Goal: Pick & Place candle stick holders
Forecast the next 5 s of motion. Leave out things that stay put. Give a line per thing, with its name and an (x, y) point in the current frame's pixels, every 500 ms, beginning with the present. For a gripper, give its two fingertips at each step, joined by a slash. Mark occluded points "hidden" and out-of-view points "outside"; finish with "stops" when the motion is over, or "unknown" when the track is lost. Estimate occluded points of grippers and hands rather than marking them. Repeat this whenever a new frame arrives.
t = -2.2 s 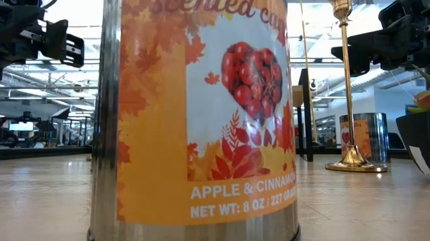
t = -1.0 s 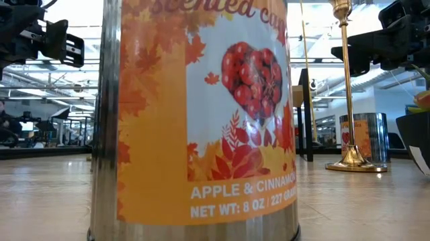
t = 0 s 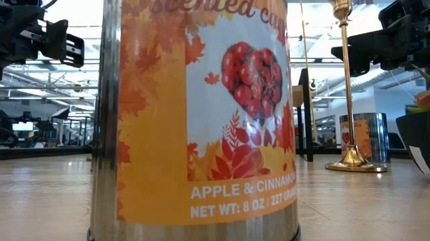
robot's left gripper: (88, 49)/(65, 45) (88, 49)/(64, 45) (88, 49)/(65, 45) (88, 49)/(64, 45) (88, 49)/(65, 45) (88, 49)/(65, 45) (88, 49)/(65, 45) (88, 49)/(64, 45) (89, 50)/(65, 44) (120, 69)/(109, 64) (131, 98)/(126, 93)
robot's right gripper: (350, 57)/(336, 63) (350, 58)/(336, 63) (350, 58)/(336, 63) (350, 57)/(336, 62) (350, 57)/(336, 63) (350, 57)/(336, 63) (350, 57)/(336, 63) (350, 58)/(336, 63) (353, 18)/(339, 27) (334, 24)/(334, 32) (330, 31)/(330, 39)

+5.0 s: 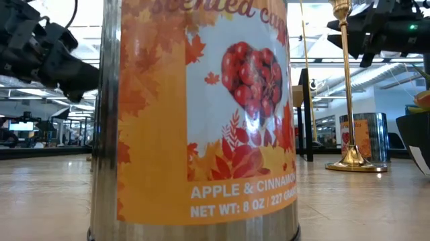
robot's left gripper: (131, 98)/(126, 93) (134, 125)/(132, 123) (134, 123)/(135, 123) (134, 123)/(135, 123) (131, 137)/(133, 136) (134, 131)/(137, 131) (140, 116)/(143, 116) (139, 115)/(142, 116) (140, 106)/(144, 106) (143, 103)/(144, 103) (149, 45)/(149, 45)
robot's right gripper: (330, 31)/(330, 39) (328, 34)/(328, 42) (328, 35)/(328, 42) (328, 35)/(328, 42) (328, 34)/(328, 42) (328, 34)/(328, 42) (328, 34)/(328, 42) (328, 34)/(328, 42) (328, 34)/(328, 42) (327, 36)/(328, 44) (326, 45)/(326, 51)

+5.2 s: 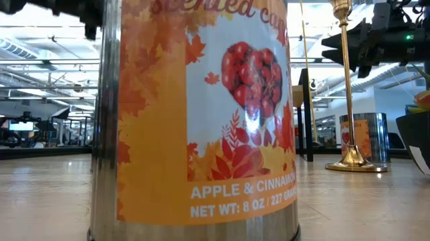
robot's left gripper: (151, 19)/(151, 19) (184, 12)/(185, 12) (198, 46)/(199, 46) (194, 59)/(195, 59) (193, 60)/(197, 59) (190, 62)/(196, 60) (179, 48)/(184, 46) (175, 56)/(180, 54) (179, 54)/(183, 52) (181, 52)/(185, 50) (184, 49)/(187, 46)
robot's right gripper: (325, 52)/(326, 59) (325, 62)/(326, 68) (325, 65)/(326, 70) (325, 65)/(326, 71) (325, 65)/(326, 71) (325, 69)/(326, 74) (361, 72)/(343, 80) (356, 76)/(338, 86) (364, 68)/(339, 78) (348, 70)/(331, 79) (325, 71)/(324, 71)

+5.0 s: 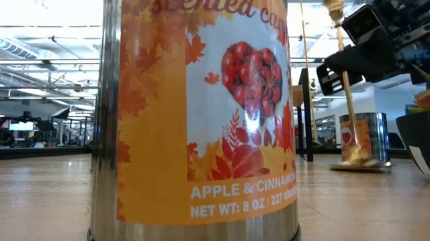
brass candlestick holder: (348, 86) (316, 68) (294, 33) hidden hidden hidden hidden hidden hidden hidden hidden
robot's left gripper: (184, 49)/(187, 46) (185, 39)/(187, 35) (170, 13)/(172, 7) (162, 21)/(162, 15) (161, 21)/(162, 15) (161, 21)/(162, 16) (160, 21)/(160, 15) (137, 22)/(137, 17) (88, 18)/(77, 11) outside outside
robot's right gripper: (325, 71)/(324, 71) (302, 52)/(301, 53) outside outside (272, 21)/(272, 21) (274, 27)/(274, 27) (273, 30)/(278, 32) (287, 40)/(296, 41) (289, 43)/(296, 45) (288, 28)/(292, 34) (288, 12)/(289, 21)

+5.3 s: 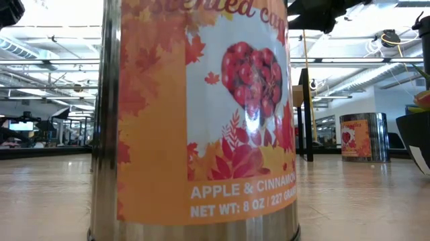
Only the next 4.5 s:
robot's left gripper: outside outside outside outside outside (86, 70)/(84, 70) outside (218, 22)/(218, 22) (233, 40)/(234, 40) (228, 55)/(228, 55)
robot's right gripper: (287, 15)/(289, 23) (282, 28)/(284, 34) (282, 29)/(284, 35) (282, 29)/(284, 35) (282, 29)/(284, 35) (277, 17)/(280, 25) (277, 17)/(279, 25) (285, 43)/(283, 51) (309, 56)/(302, 65) (309, 53)/(301, 61)

